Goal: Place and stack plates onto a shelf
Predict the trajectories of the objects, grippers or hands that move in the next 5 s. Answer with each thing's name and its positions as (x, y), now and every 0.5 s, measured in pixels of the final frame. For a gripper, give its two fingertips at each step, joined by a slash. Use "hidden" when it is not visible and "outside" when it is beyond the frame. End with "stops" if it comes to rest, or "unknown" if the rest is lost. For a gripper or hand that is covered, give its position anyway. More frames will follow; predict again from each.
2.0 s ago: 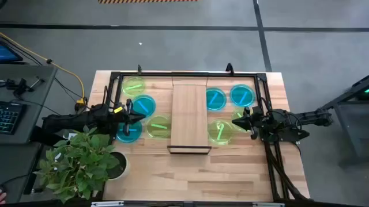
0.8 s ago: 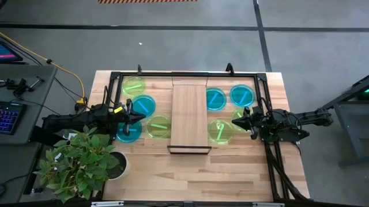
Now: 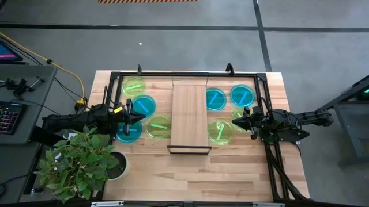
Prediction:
blue translucent plate: (142, 106) (142, 106) (142, 106) (142, 106) (142, 106) (142, 106) (142, 106) (143, 106) (144, 105) (145, 103) (146, 99)
robot's left gripper: (146, 116)/(146, 116) (145, 116)/(145, 116) (146, 96)/(146, 96) (148, 94)/(149, 95) (134, 98)/(139, 99) (130, 103)/(136, 103) (127, 108)/(134, 107) (130, 108)/(134, 107) (133, 105)/(133, 105) (132, 102)/(132, 102) (133, 101)/(133, 101)

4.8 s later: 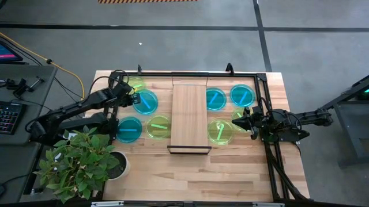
blue translucent plate: (145, 102) (149, 96) (161, 94) (185, 98) (188, 96) stops
robot's left gripper: (133, 101)/(133, 101) (135, 98)/(135, 98) (146, 94)/(146, 94) (175, 100)/(175, 100) (175, 98)/(175, 98) (176, 98)/(177, 98) (175, 96)/(178, 94) (163, 92)/(167, 92) (156, 93)/(155, 96) stops
robot's right gripper: (232, 122)/(232, 122) (232, 122)/(232, 122) (232, 122)/(232, 122) (232, 122)/(232, 122) (232, 122)/(232, 122) (232, 122)/(232, 122) (232, 122)/(232, 122) (232, 122)/(232, 122) (232, 122)/(232, 122) (242, 100)/(242, 100) (229, 115)/(229, 115)

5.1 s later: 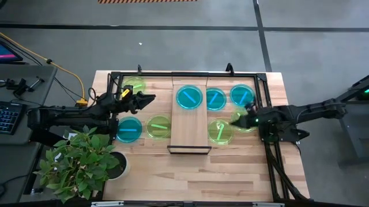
robot's right gripper: (229, 126)/(231, 126) (234, 133)/(238, 135) (232, 134)/(236, 136) (230, 132)/(234, 134) (233, 130)/(233, 131) (239, 129)/(239, 129) (235, 136)/(236, 136) (229, 132)/(233, 134) (232, 131)/(233, 132) (236, 128)/(236, 128) (236, 134)/(236, 134)

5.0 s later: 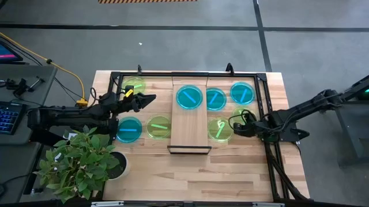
green translucent plate: (220, 130) (220, 129) (221, 130) (223, 130) (220, 130) (209, 129) (198, 127) (190, 131) stops
robot's right gripper: (236, 134)/(236, 134) (231, 133)/(236, 135) (228, 130)/(232, 132) (233, 130)/(233, 130) (236, 128)/(236, 128) (234, 122)/(234, 122) (210, 123)/(210, 123) (202, 128)/(202, 128) (201, 128)/(203, 128) (213, 111)/(216, 112) (221, 104)/(225, 107)

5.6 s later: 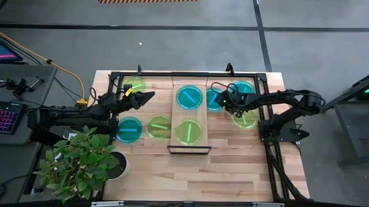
blue translucent plate: (214, 99) (214, 99) (218, 99) (220, 100) (201, 100) (191, 98) stops
robot's right gripper: (220, 105)/(224, 108) (224, 105)/(225, 106) (228, 100)/(228, 100) (233, 101)/(233, 101) (211, 99)/(211, 99) (202, 100)/(202, 100) (202, 97)/(202, 97) (202, 97)/(202, 97) (201, 97)/(203, 98) (198, 94)/(202, 96) (198, 93)/(202, 95)

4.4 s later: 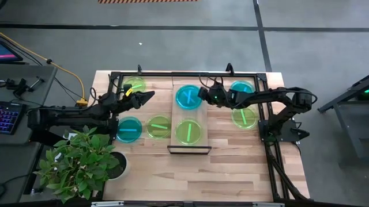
green translucent plate: (159, 126) (159, 126) (159, 126) (159, 126) (159, 126) (159, 127) (161, 126) (158, 119) (163, 111) (178, 116) (188, 126)
robot's left gripper: (155, 92)/(154, 93) (155, 92)/(154, 93) (155, 93)/(155, 95) (158, 100)/(160, 102) (149, 115)/(153, 116) (151, 116)/(155, 117) (151, 117)/(153, 118) (148, 112)/(148, 112) (145, 100)/(145, 100) (166, 108)/(166, 108) (175, 118)/(175, 118)
robot's right gripper: (198, 94)/(202, 97) (199, 94)/(203, 96) (205, 101)/(208, 99) (214, 98)/(217, 95) stops

